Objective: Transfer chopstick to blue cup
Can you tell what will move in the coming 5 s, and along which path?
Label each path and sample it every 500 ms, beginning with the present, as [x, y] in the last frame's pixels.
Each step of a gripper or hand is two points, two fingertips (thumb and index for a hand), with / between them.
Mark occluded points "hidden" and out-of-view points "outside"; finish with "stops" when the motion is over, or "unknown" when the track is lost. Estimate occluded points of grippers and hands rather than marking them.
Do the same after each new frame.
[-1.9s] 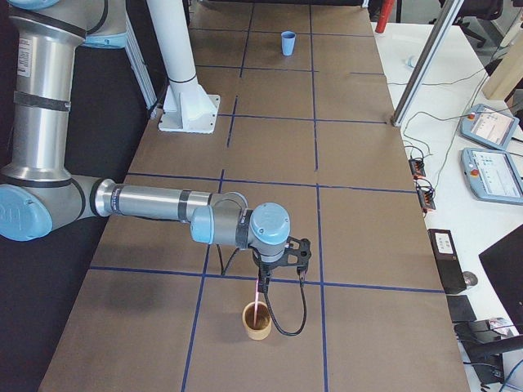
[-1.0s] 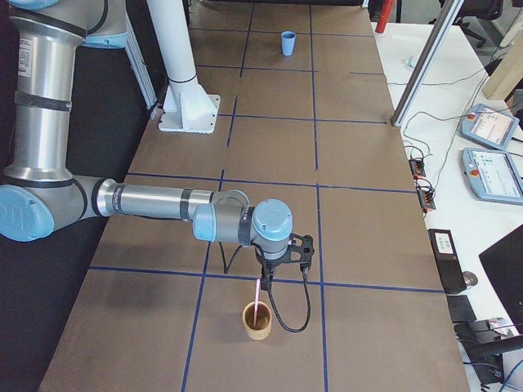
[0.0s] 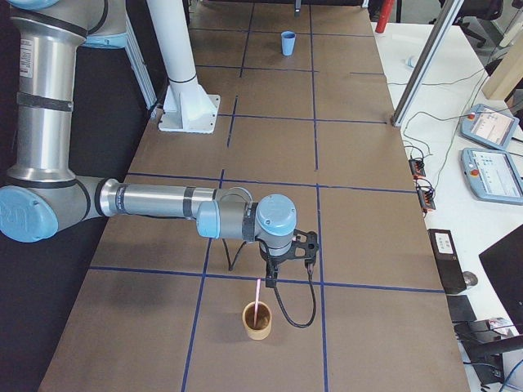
blue cup: [288, 43] [288, 43] [288, 43] [288, 43] [289, 43] [296, 46] [294, 65] [288, 90] [284, 104] stops
teach pendant: [494, 175] [494, 175] [493, 174] [492, 174] [491, 173] [489, 172] [481, 169] [470, 165] [465, 163] stops
human hand: outside outside outside outside [513, 192]/[516, 200] [514, 173]/[516, 182] [509, 169]/[508, 173] [500, 171]/[496, 167] [495, 171]/[489, 163] outside outside
robot's left gripper: [293, 11]/[295, 18] [290, 21]/[291, 28] [288, 28]/[288, 35] [287, 34]/[287, 36] [288, 33]/[288, 34] [296, 38]/[297, 38] [286, 69]/[286, 70] [282, 90]/[282, 90] [281, 96]/[281, 96] [280, 92]/[282, 97] [281, 72]/[287, 81]

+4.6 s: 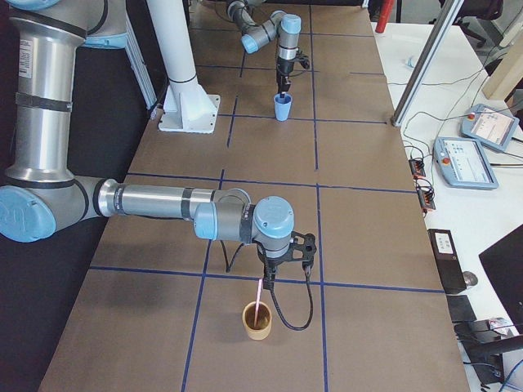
human hand: outside outside outside [490, 193]/[487, 197] [483, 191]/[480, 196] [476, 189]/[472, 195] [474, 189]/[470, 194] [474, 189]/[470, 194] [484, 194]/[480, 200] [492, 199]/[488, 205] outside
robot's left gripper: [280, 90]/[283, 96] [281, 70]/[287, 79] [282, 61]/[288, 70] [282, 54]/[288, 62] [281, 43]/[285, 51] stops
robot's right gripper: [274, 252]/[270, 282] [276, 251]/[272, 280] [277, 257]/[273, 287] [270, 276]/[263, 305] [258, 281]/[250, 310] [255, 286]/[248, 306] [256, 292]/[252, 303] [253, 293]/[248, 306] [247, 293]/[240, 309] [240, 295]/[233, 311] [238, 297]/[233, 309]

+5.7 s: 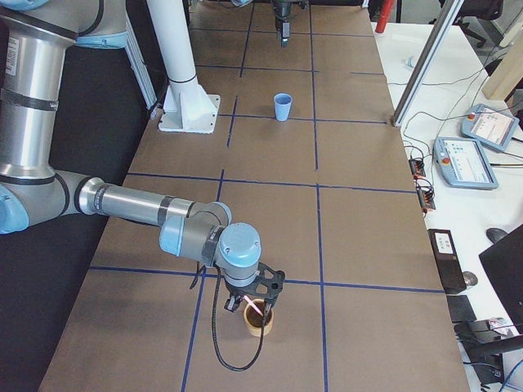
pink chopstick: [254, 307] [271, 273] [287, 239] [304, 205] [307, 146] [303, 98] [288, 85] [281, 89] [275, 93] hidden hidden
robot's left gripper: [279, 40]/[283, 47] [280, 40]/[284, 47] [284, 31]/[287, 38] [293, 14]/[292, 23] [299, 0]/[296, 9] outside/[303, 2] outside/[303, 6] stops
robot's right gripper: [241, 295]/[240, 298] [227, 274]/[226, 277] [235, 252]/[234, 255] [293, 175]/[293, 177] [307, 112]/[306, 113] [288, 81]/[287, 83] [273, 68]/[272, 69] [263, 71]/[263, 72] [265, 75]/[265, 76] [278, 72]/[272, 83] [296, 95]/[291, 111]

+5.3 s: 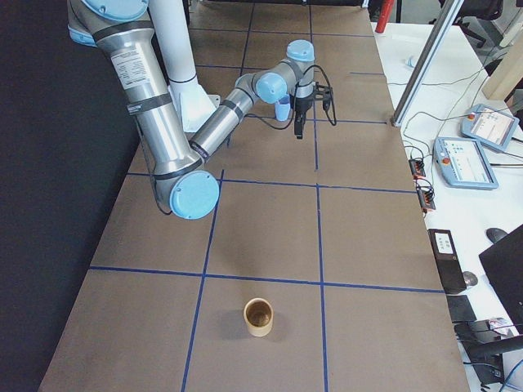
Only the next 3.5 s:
robot's left gripper: outside/[303, 5] outside/[304, 4] outside/[303, 4] outside outside outside stops
robot's right gripper: [303, 122]/[300, 139] [298, 180]/[299, 203] [297, 228]/[298, 256] [297, 247]/[298, 275] [295, 251]/[295, 280] stops

